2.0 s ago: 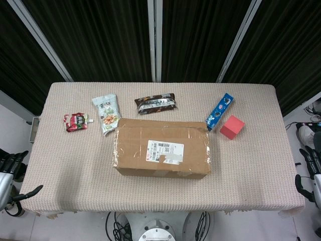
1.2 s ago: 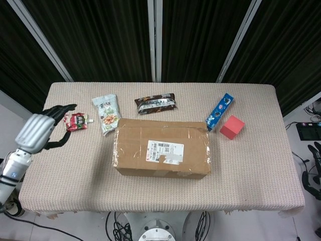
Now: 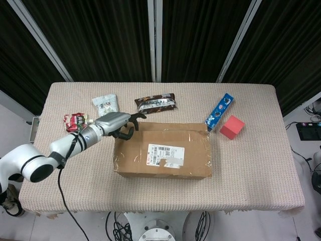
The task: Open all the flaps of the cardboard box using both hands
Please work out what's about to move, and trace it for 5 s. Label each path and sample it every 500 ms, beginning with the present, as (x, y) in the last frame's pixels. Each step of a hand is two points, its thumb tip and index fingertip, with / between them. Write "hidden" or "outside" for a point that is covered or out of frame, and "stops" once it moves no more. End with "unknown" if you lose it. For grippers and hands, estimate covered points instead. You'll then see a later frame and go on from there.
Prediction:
cardboard box: (162, 150) (164, 151) (164, 152) (163, 159) (163, 156) (163, 155) (163, 155) (163, 155) (163, 155) (162, 153) (162, 144)
left robot hand: (132, 128)/(146, 117) (134, 129)/(149, 118) (131, 141)/(148, 131) (118, 161)/(133, 150) (87, 138)/(93, 106) (46, 157)/(41, 120) (29, 174)/(20, 139) (29, 178)/(18, 144) (26, 178)/(15, 144) (27, 177)/(16, 142) (28, 176)/(17, 141)
right robot hand: (315, 173)/(320, 146) (313, 171)/(318, 144) (310, 169)/(315, 143) (304, 167)/(308, 141) (278, 160)/(277, 133) (229, 161)/(219, 127) (197, 165)/(181, 131) (184, 168)/(166, 136) (182, 153)/(166, 122) (185, 124)/(173, 92) (187, 100)/(178, 73)

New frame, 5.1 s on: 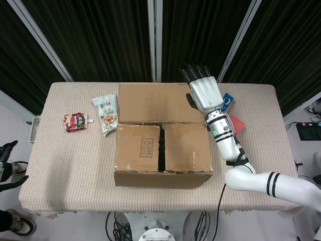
cardboard box: (162, 142) (163, 154) (163, 154) (163, 154) (163, 154) (163, 154) (163, 154) (165, 153) (165, 154) (168, 153) (172, 153)
left robot hand: (28, 176)/(18, 141) (35, 176)/(26, 143) (36, 177)/(27, 143) (37, 177)/(28, 143) (36, 177)/(28, 143) (36, 178)/(28, 144) (38, 178)/(30, 145) (44, 176)/(38, 143) (51, 173)/(47, 140) (59, 173)/(56, 138) (65, 172)/(63, 138)
right robot hand: (188, 94)/(179, 68) (169, 116)/(145, 97) (165, 143)/(154, 143) (164, 149)/(159, 152) (164, 152)/(160, 155) (165, 153)/(161, 157) (170, 150)/(165, 151) (182, 142)/(177, 147) (204, 139)/(196, 145) (230, 142)/(218, 146) (263, 141)/(245, 142)

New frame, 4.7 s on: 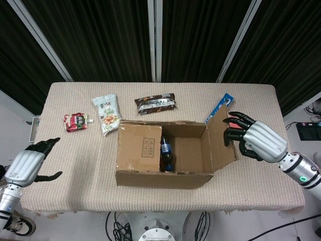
cardboard box: (170, 152) (174, 154) (174, 154) (174, 154) (174, 154) (173, 154) (171, 153) (165, 152) (165, 152) (163, 152) (159, 151)
left robot hand: (62, 172)/(60, 138) (67, 172)/(66, 138) (88, 156)/(101, 128) (161, 168)/(184, 165) (159, 162)/(175, 161) (156, 157)/(167, 157) (152, 155)/(161, 154) (144, 146)/(156, 141) (132, 141)/(139, 130) (111, 132)/(121, 122) (93, 127)/(104, 116)
right robot hand: (241, 143)/(227, 146) (277, 140)/(257, 140) (294, 137)/(277, 106) (307, 139)/(293, 106) (310, 140)/(298, 106) (312, 140)/(302, 105) (311, 140)/(301, 105) (307, 138)/(297, 105) (302, 141)/(289, 109) (295, 142)/(281, 109) (291, 143)/(276, 110)

